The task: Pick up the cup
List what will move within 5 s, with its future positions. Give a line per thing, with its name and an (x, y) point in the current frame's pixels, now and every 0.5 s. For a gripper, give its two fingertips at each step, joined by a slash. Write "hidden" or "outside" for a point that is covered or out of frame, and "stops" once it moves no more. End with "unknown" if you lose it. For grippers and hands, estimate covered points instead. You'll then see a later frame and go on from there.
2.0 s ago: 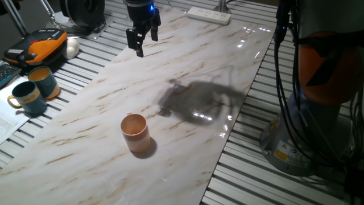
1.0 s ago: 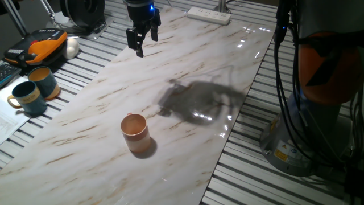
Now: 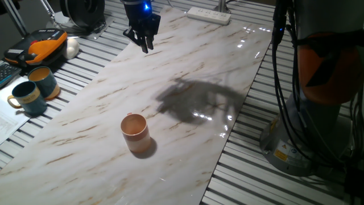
gripper: (145, 52)/(151, 48) (148, 50)/(148, 50) (146, 50)/(146, 50) (146, 51)/(146, 51) (146, 51)/(146, 51) (146, 52)/(146, 52) (143, 56)/(143, 56) (142, 63)/(142, 63) (142, 76)/(142, 76) (138, 83)/(138, 83) (135, 89)/(135, 89)

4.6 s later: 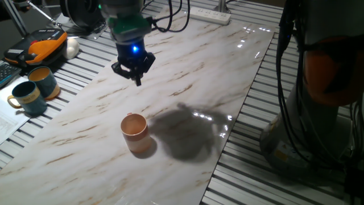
gripper: (138, 84)/(138, 84) (134, 90)/(134, 90) (134, 94)/(134, 94) (134, 95)/(134, 95) (134, 94)/(134, 94) (134, 94)/(134, 94) (134, 94)/(134, 94) (134, 94)/(134, 94) (133, 94)/(133, 94) (126, 98)/(126, 98) (124, 98)/(124, 98)

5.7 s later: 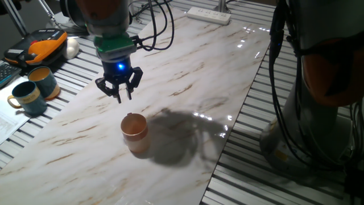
gripper: (121, 100)/(127, 98) (120, 103)/(128, 100) (119, 105)/(127, 102) (118, 107)/(127, 104) (117, 108)/(129, 104) (119, 114)/(133, 108) (120, 113)/(134, 108) (121, 115)/(135, 109) (122, 116)/(136, 111) stops

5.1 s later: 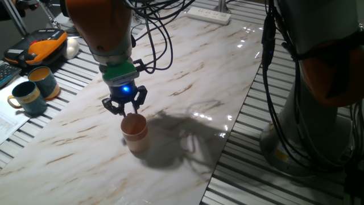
pink and cream cup: (135, 133) (135, 133) (136, 133) (137, 130) (139, 122) (141, 114) (145, 105) (151, 98) (154, 98) (156, 97) (157, 97)
gripper: (125, 117)/(135, 113) (126, 118)/(134, 115) (126, 118)/(134, 115) (128, 117)/(133, 116) (128, 114)/(133, 113) (130, 101)/(135, 99) (135, 91)/(139, 89) (143, 83)/(148, 82) (150, 83)/(154, 82) (151, 83)/(156, 82) (152, 82)/(157, 81)

